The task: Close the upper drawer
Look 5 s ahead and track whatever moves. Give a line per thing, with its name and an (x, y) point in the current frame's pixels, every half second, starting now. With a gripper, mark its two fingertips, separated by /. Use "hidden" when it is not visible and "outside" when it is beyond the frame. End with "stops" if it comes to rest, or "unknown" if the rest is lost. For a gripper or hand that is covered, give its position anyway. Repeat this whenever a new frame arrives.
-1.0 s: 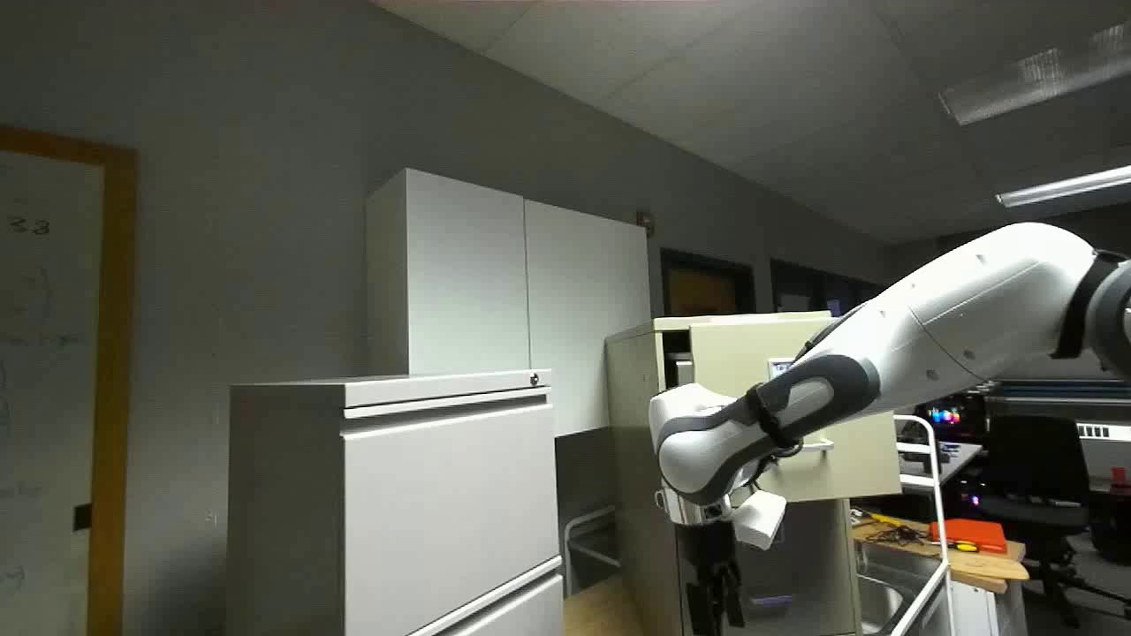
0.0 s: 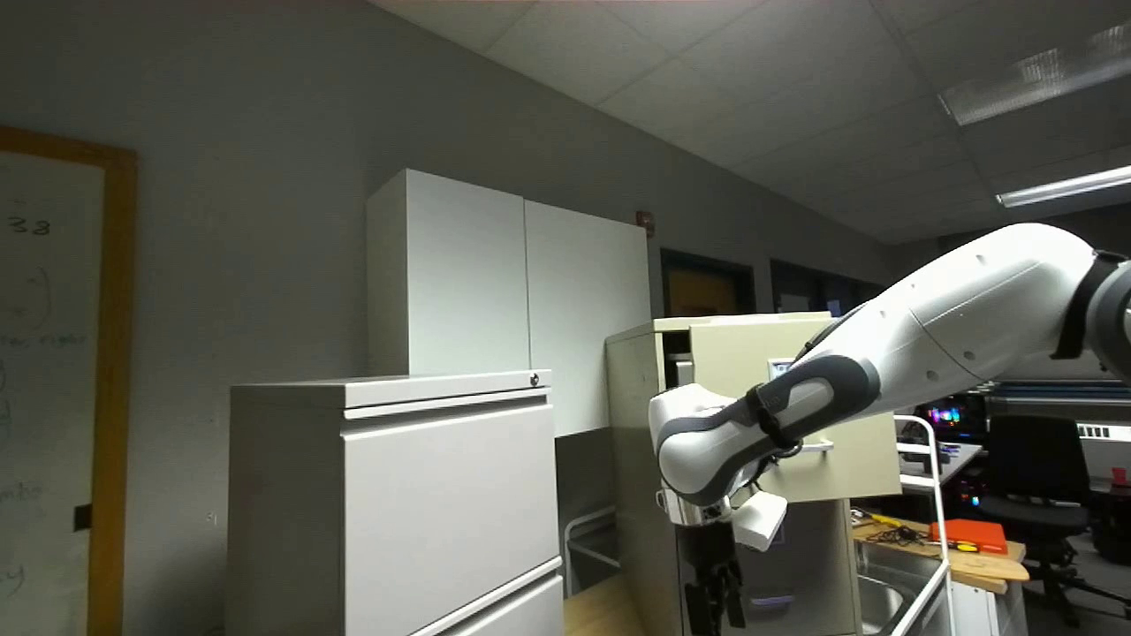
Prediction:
gripper: (740, 626)/outside (727, 598)/(692, 627) (735, 559)/(707, 568) (734, 517)/(732, 517) (730, 515)/(729, 515) (721, 488)/(720, 488) (723, 452)/(723, 452) (721, 439)/(721, 439) (692, 458)/(692, 458) (648, 476)/(647, 476) (633, 469)/(633, 469)

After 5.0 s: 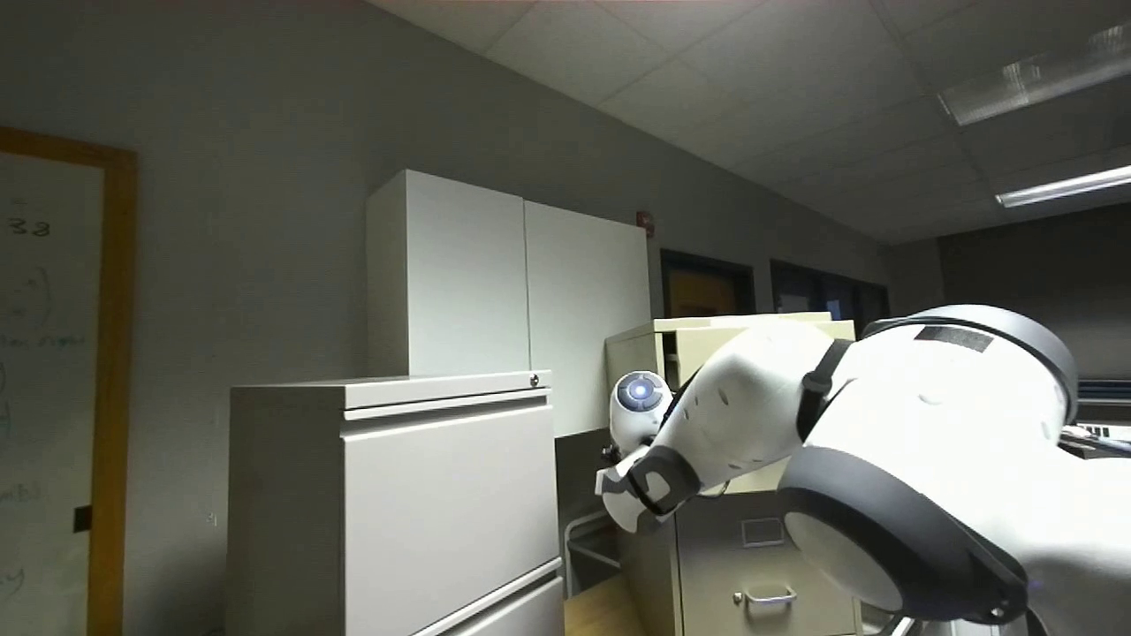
gripper: (633, 469)/(633, 469) (611, 479)/(611, 479) (639, 486)/(639, 486) (687, 475)/(686, 475) (717, 464)/(717, 464) (721, 461)/(721, 460) (713, 460)/(713, 460) (708, 457)/(708, 457) (705, 454)/(704, 454) stops

